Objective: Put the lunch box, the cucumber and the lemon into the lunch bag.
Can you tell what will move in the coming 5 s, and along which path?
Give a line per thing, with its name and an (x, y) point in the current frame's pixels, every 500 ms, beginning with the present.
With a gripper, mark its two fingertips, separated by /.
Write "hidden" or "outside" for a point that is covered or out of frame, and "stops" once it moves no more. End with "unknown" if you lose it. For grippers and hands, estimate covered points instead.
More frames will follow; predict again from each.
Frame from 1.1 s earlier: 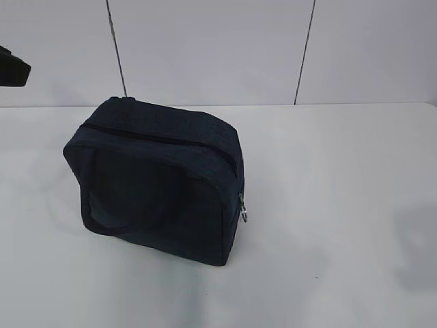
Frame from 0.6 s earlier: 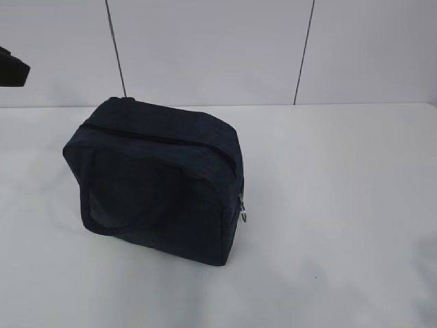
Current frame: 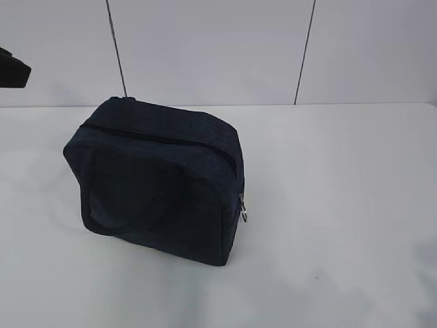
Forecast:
robot's left gripper: (18, 57)/(33, 66) (19, 58)/(34, 67) (19, 58)/(34, 67) (20, 57)/(35, 66) (23, 57)/(38, 65) outside outside stops

